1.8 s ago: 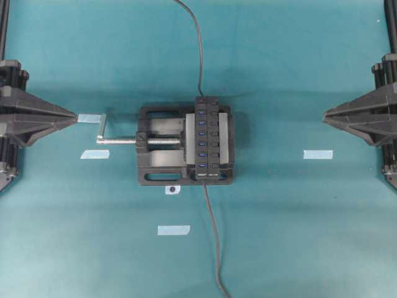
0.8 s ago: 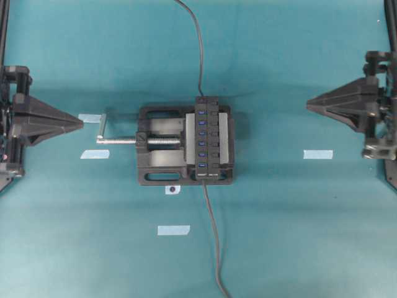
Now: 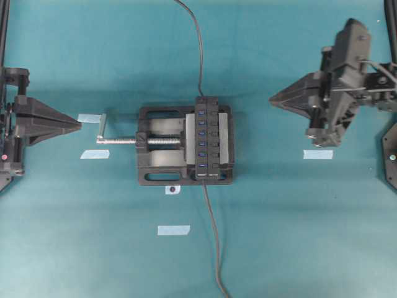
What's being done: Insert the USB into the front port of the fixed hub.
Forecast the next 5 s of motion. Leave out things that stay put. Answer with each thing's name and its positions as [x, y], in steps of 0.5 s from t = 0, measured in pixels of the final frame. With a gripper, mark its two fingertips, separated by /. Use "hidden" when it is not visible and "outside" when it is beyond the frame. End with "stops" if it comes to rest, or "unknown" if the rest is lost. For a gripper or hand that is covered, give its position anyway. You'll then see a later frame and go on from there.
robot's right gripper: [272, 100]/[272, 100] [257, 104]/[257, 104] [236, 101]/[236, 101] [223, 100]/[223, 100] [217, 98]/[217, 98] [212, 95]/[212, 95] [212, 97]/[212, 96] [205, 114]/[215, 78] [201, 111]/[209, 78] [198, 110]/[206, 79] [200, 104]/[204, 87]

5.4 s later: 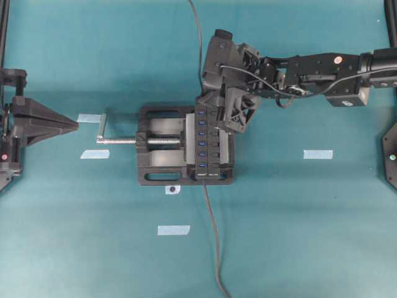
black USB plug with cable: [202, 101] [200, 100] [199, 99] [200, 98] [200, 109] [202, 129] [203, 146] [202, 157] [201, 163] stops
robot's right gripper: [201, 98]/[202, 93] [198, 99]/[199, 95] [196, 99]/[197, 95] [198, 98]/[199, 94] [200, 109]/[200, 104] [200, 128]/[201, 123] [203, 146]/[203, 141] [203, 155]/[203, 151] [200, 162]/[201, 158] [201, 162]/[201, 158] [203, 159]/[203, 155]

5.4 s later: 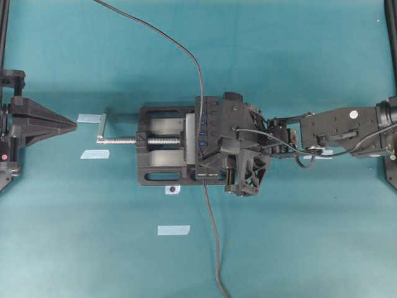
robot's right gripper: [203, 160]/[203, 156] [202, 161]/[203, 157] [201, 161]/[201, 157] [202, 162]/[202, 158] [206, 165]/[206, 161] [205, 166]/[205, 162] [206, 168]/[206, 164] [206, 168]/[207, 164] [205, 168]/[206, 164] [205, 179]/[206, 161] [203, 182]/[205, 154]

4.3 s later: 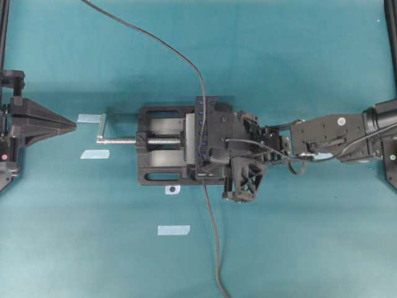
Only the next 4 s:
robot's right gripper: [205, 171]/[205, 162] [203, 184]/[205, 157] [206, 181]/[208, 154] [213, 173]/[216, 145] [228, 165]/[230, 136] [244, 155]/[247, 126] [256, 154]/[258, 125] [260, 155]/[262, 125] [261, 155]/[263, 126]

